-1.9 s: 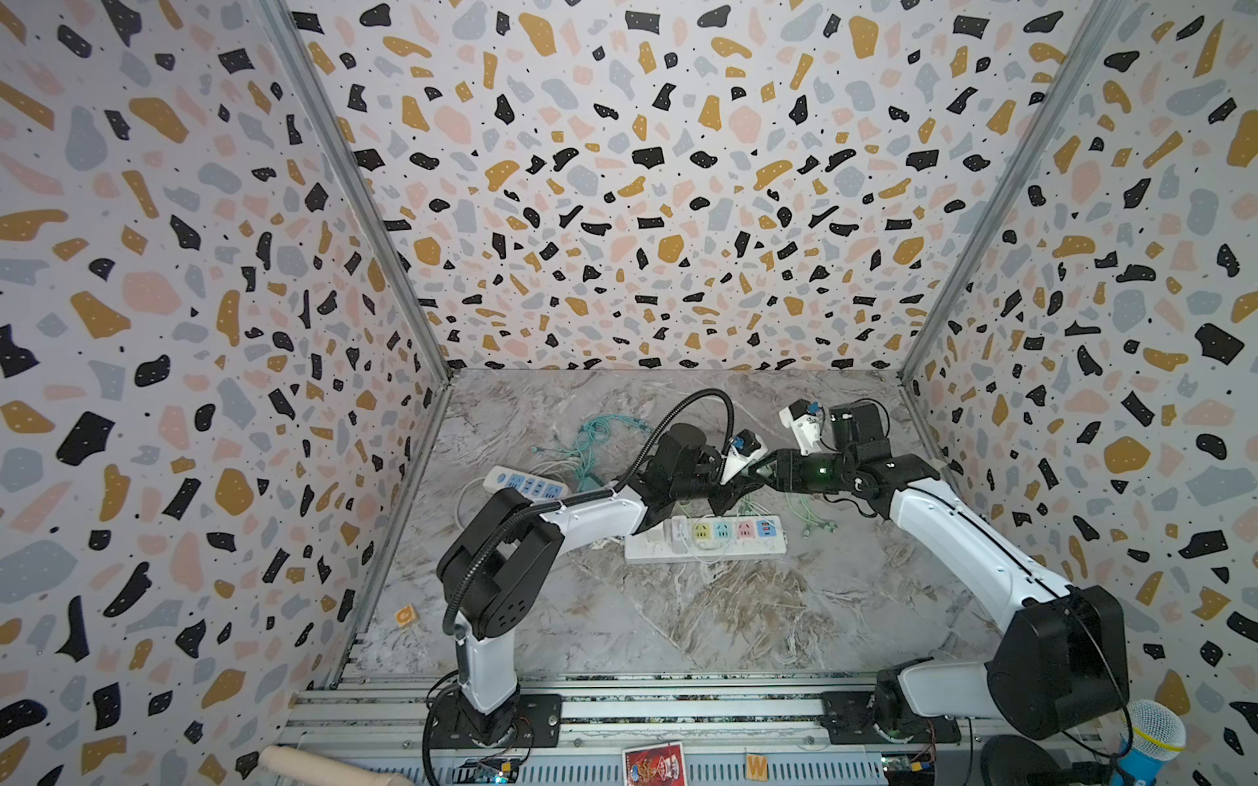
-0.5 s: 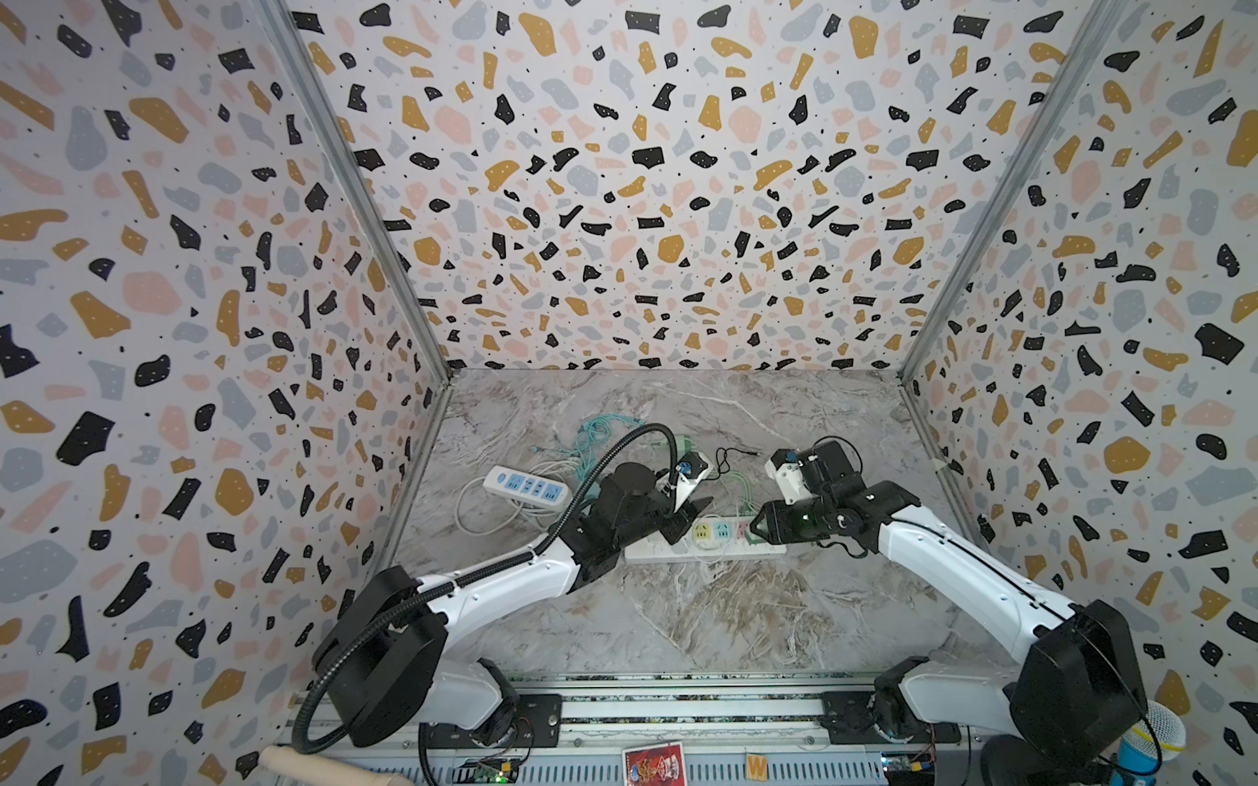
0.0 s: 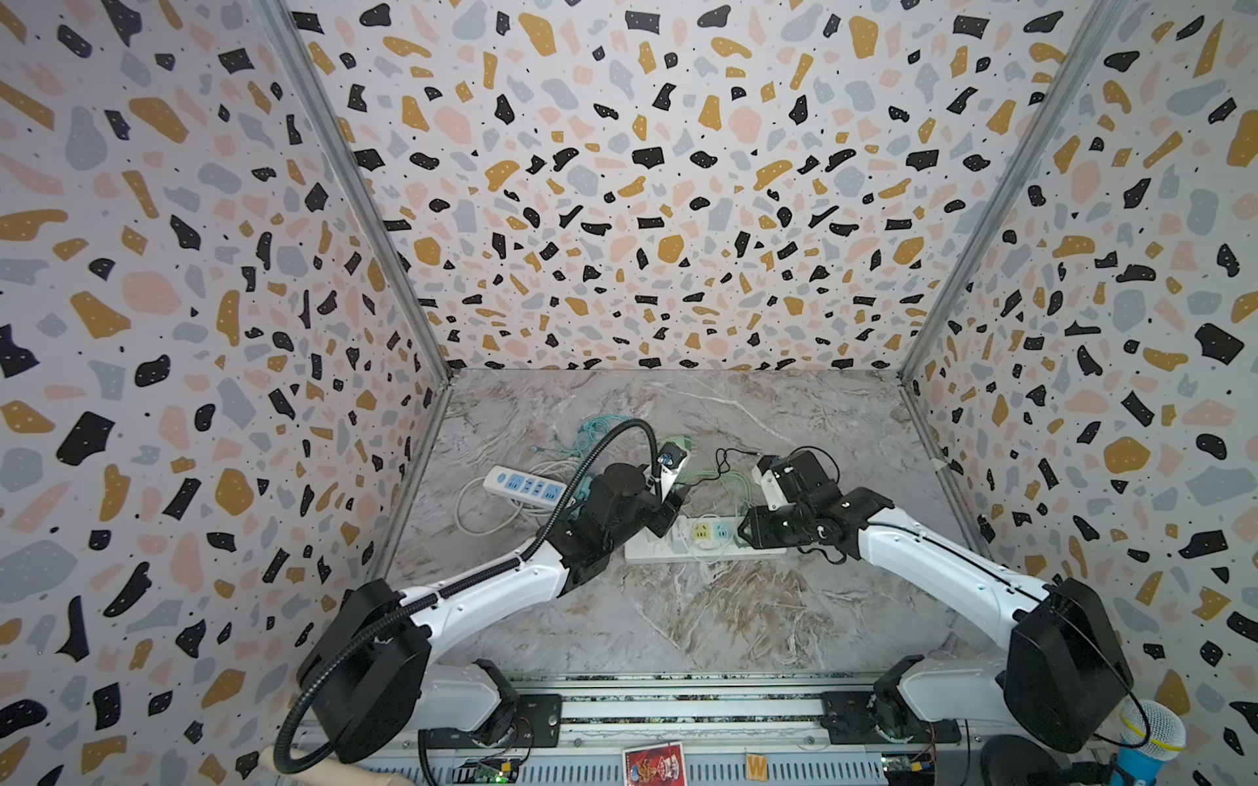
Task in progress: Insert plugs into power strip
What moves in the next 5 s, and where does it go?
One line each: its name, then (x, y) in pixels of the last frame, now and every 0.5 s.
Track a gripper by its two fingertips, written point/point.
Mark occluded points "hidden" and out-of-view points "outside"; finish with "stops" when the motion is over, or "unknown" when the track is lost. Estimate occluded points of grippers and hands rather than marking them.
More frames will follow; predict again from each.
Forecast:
robot's left gripper: (668, 470)/(688, 487) (653, 464)/(674, 479) (646, 463)/(667, 477) (647, 464)/(667, 478) (649, 451)/(670, 464) (646, 442)/(668, 454) (645, 433)/(670, 446) (643, 423)/(673, 435) (657, 400)/(683, 401) (672, 422)/(691, 418) (668, 448)/(685, 442)
robot's right gripper: (740, 532)/(758, 531) (723, 524)/(741, 523) (718, 517)/(736, 515) (717, 523)/(736, 521) (716, 528)/(736, 527) (717, 533)/(737, 532) (715, 534)/(735, 533) (717, 530)/(746, 529) (742, 485)/(768, 486) (770, 470)/(794, 473) (769, 474)/(791, 476)

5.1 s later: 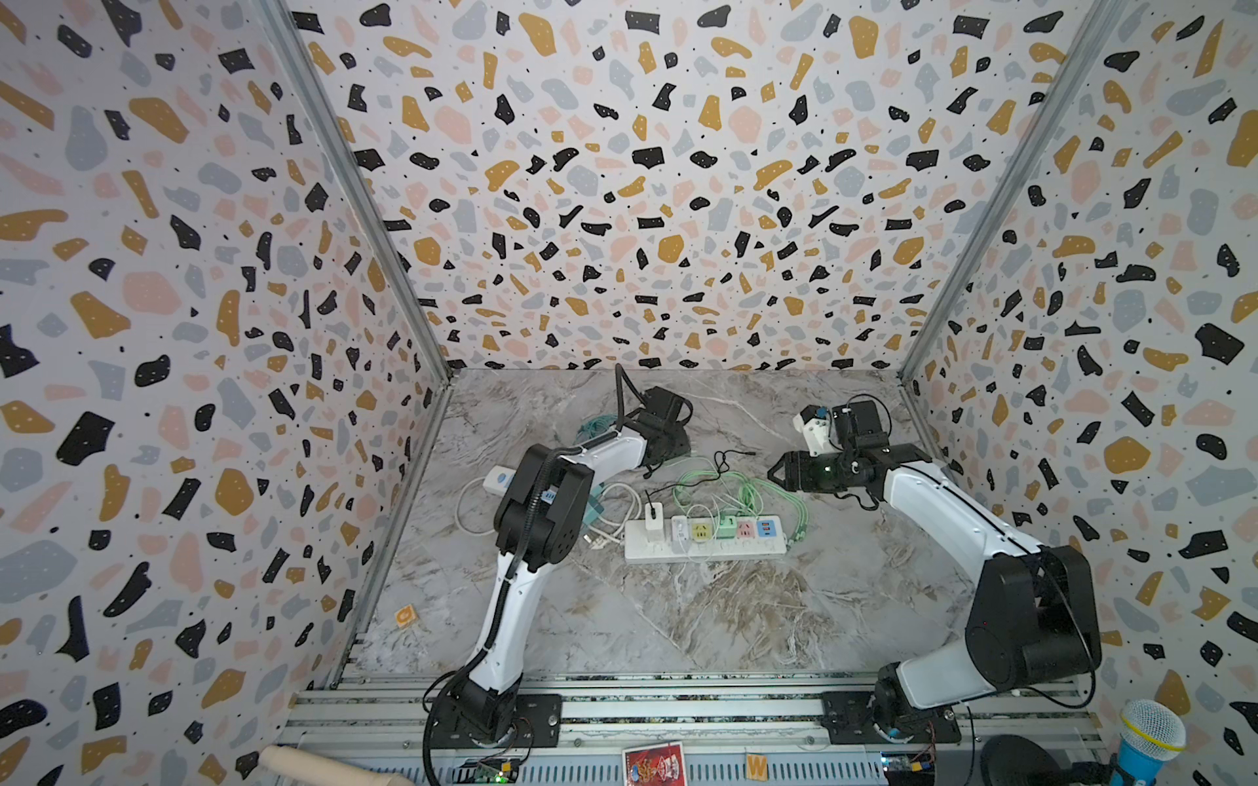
robot's left gripper: (667, 449)/(684, 443) (685, 429)/(700, 425) (714, 440)/(729, 438) (717, 446)/(738, 449) (703, 452)/(725, 454) (710, 457)/(731, 459) (709, 463)/(730, 464) (713, 460)/(735, 460) (710, 456)/(733, 456) (695, 451)/(714, 451) (689, 450)/(715, 449)

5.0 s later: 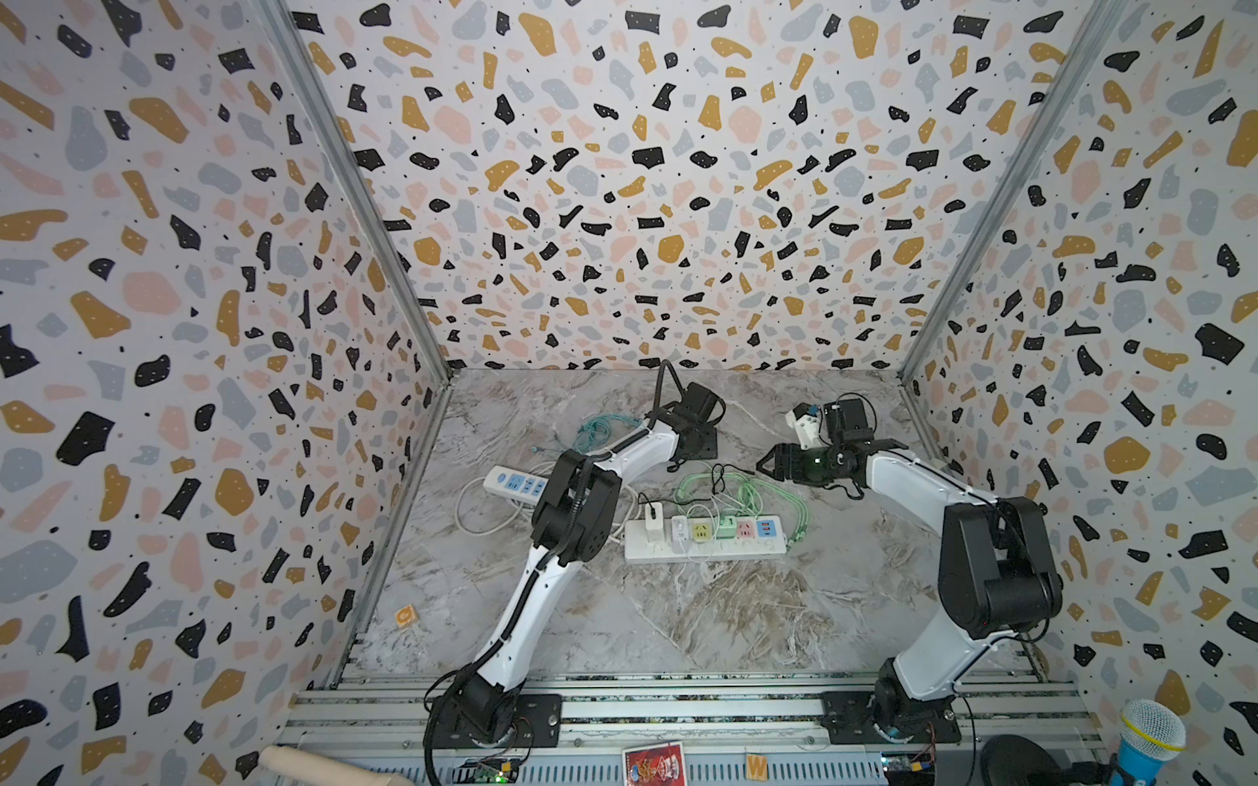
green plug: hidden hidden hidden hidden (780, 424) (784, 435) (789, 446) (790, 447) (791, 452) (792, 458) (786, 479)
robot's left gripper: (689, 450)/(715, 449) (692, 446)/(719, 445) (697, 441)/(725, 440) (704, 438)/(721, 438) (748, 433)/(763, 439) (786, 432)/(800, 443) (786, 444)/(799, 456) (790, 448)/(803, 460) (790, 450)/(803, 463) (783, 448)/(803, 468) (737, 428)/(775, 461)
robot's right gripper: (757, 466)/(780, 471) (758, 466)/(781, 471) (759, 466)/(782, 470) (766, 463)/(788, 468) (784, 448)/(803, 456) (797, 435)/(814, 445) (802, 435)/(816, 445) (793, 442)/(804, 452) (787, 446)/(794, 453) (786, 451)/(791, 456) (788, 473)/(796, 475)

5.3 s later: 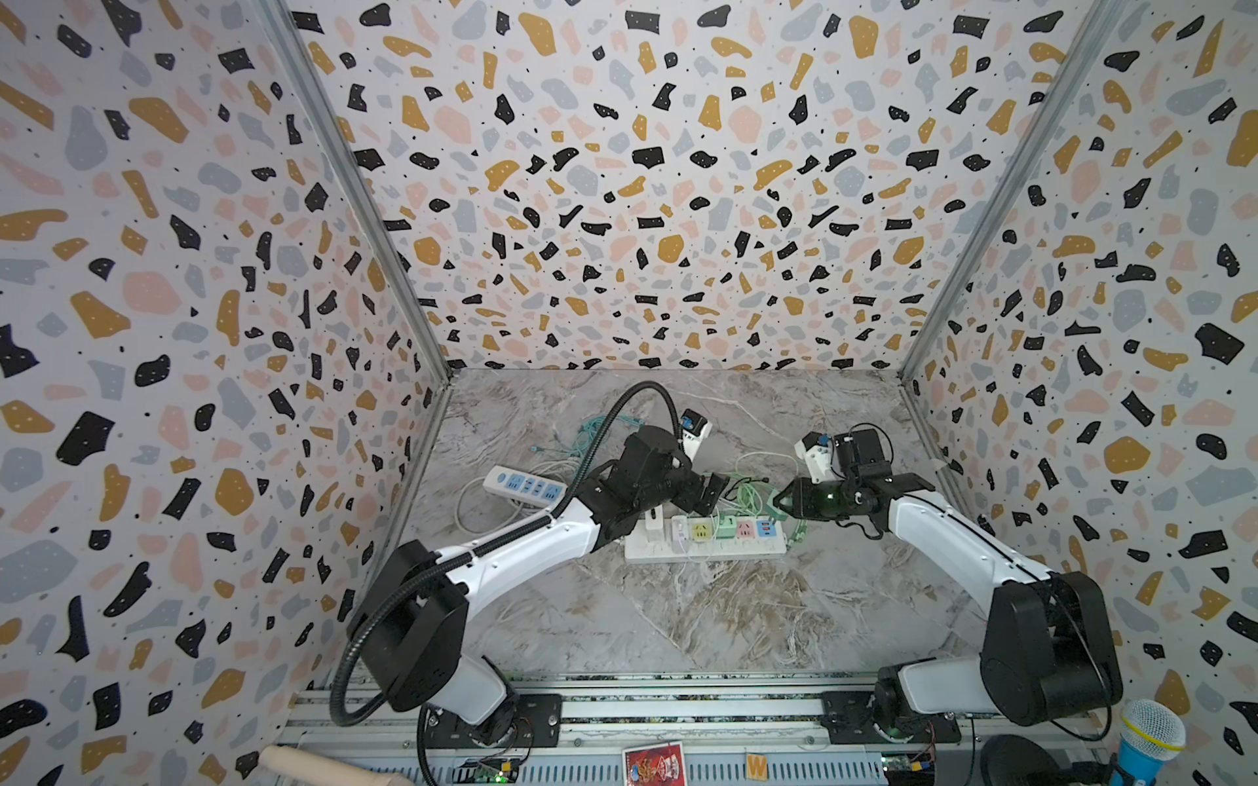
green plug: (780, 499) (772, 504) (765, 509) (776, 502) (779, 502) (762, 525) (742, 542) (735, 541) stops
robot's left gripper: (685, 454)/(728, 480) (616, 517)/(661, 534) (593, 560)/(627, 565) (608, 552)/(637, 557) (641, 491)/(666, 496) (633, 477)/(669, 484) (608, 499)/(646, 506) (583, 491)/(625, 494) (576, 494)/(618, 495) stops
robot's right gripper: (775, 502)/(785, 503) (765, 519)/(775, 519) (761, 511)/(771, 511) (770, 502)/(780, 503) (778, 500)/(788, 500) (757, 529)/(767, 528) (734, 543)/(744, 541) stops

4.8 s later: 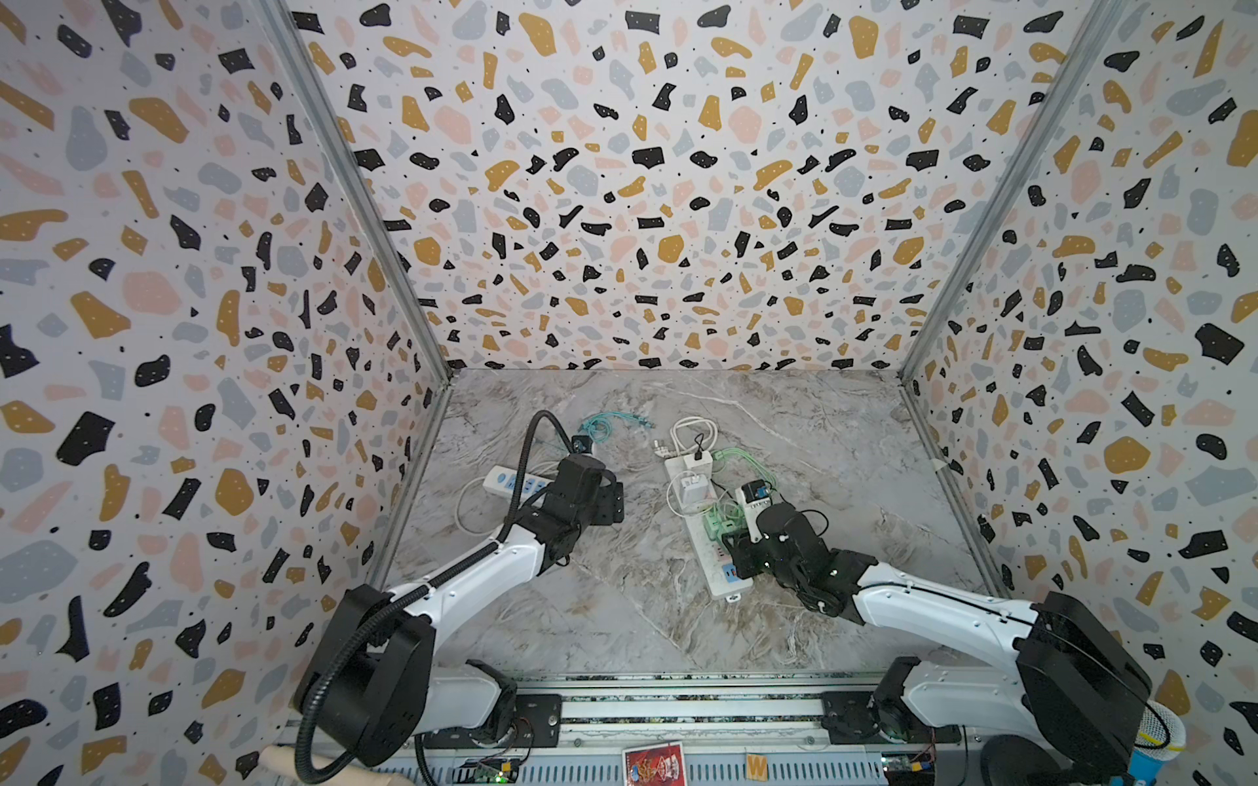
large white power strip: (712, 531) (712, 531) (712, 531) (712, 531) (712, 531) (712, 531) (709, 525) (718, 504) (746, 483) stops
green plug: (715, 525) (715, 525) (715, 525) (715, 525) (715, 525) (715, 525) (713, 518) (723, 495) (750, 474) stops
robot's left gripper: (573, 490)/(616, 491) (571, 491)/(614, 491) (570, 490)/(613, 490) (569, 491)/(613, 491) (568, 489)/(611, 488) (568, 489)/(611, 488) (560, 486)/(606, 484) (519, 478)/(571, 470) (484, 488)/(531, 471) (498, 490)/(542, 471) (513, 489)/(540, 476)
robot's right gripper: (725, 537)/(736, 534) (726, 537)/(738, 534) (723, 540)/(734, 537) (719, 541)/(731, 538) (721, 540)/(732, 537) (723, 541)/(735, 538) (717, 547)/(730, 543) (730, 518)/(742, 516) (756, 496)/(768, 495) (752, 502)/(768, 500) (750, 509)/(771, 506)

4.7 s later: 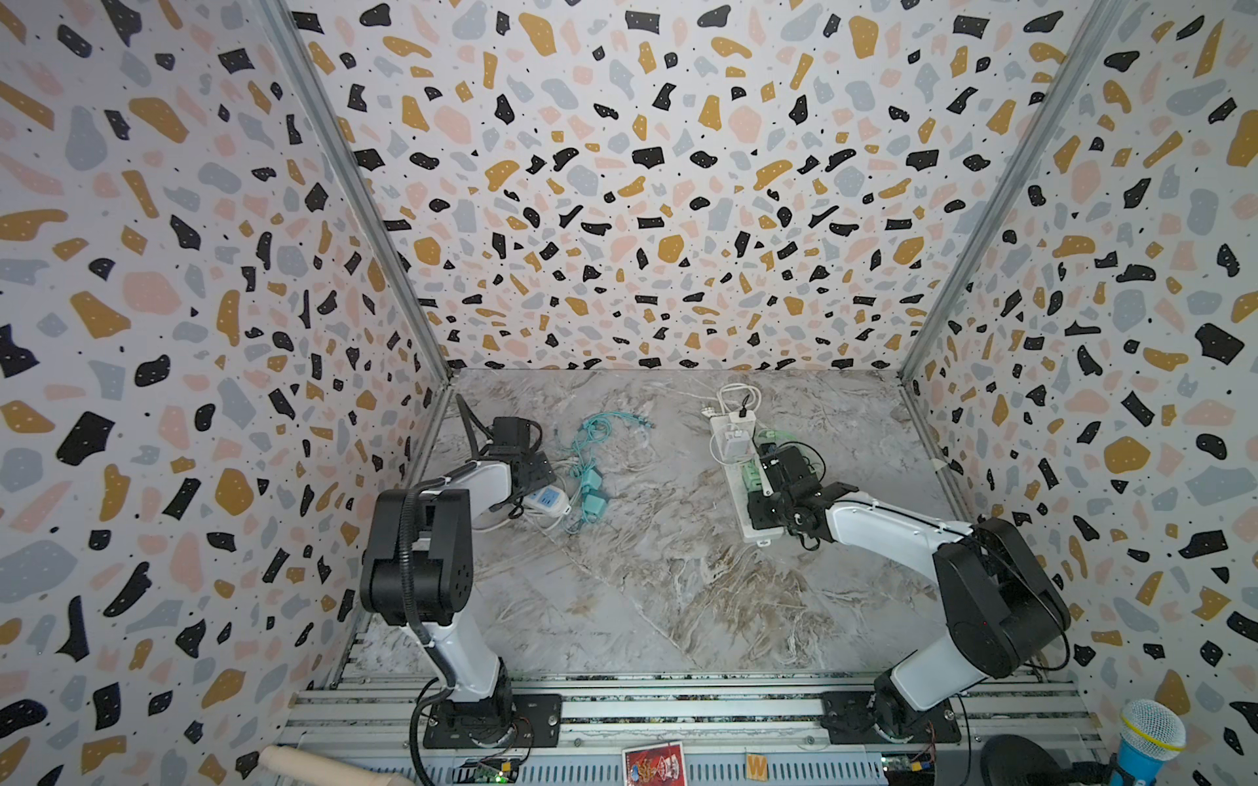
small blue-socket power strip: (531, 491) (529, 493) (582, 489) (643, 536) stops
robot's left gripper: (503, 493)/(543, 475) (517, 485)/(539, 476) (577, 463)/(602, 462) (643, 514)/(665, 520) (634, 516)/(669, 527) (610, 479)/(659, 490) (592, 464)/(622, 469) (591, 472)/(618, 479) (588, 475)/(619, 483) (587, 474)/(618, 482) (580, 451)/(617, 458)
robot's right gripper: (749, 508)/(769, 505) (749, 495)/(771, 491) (744, 478)/(767, 475) (762, 469)/(785, 468) (761, 477)/(784, 476) (747, 476)/(769, 474) (728, 471)/(748, 468) stops

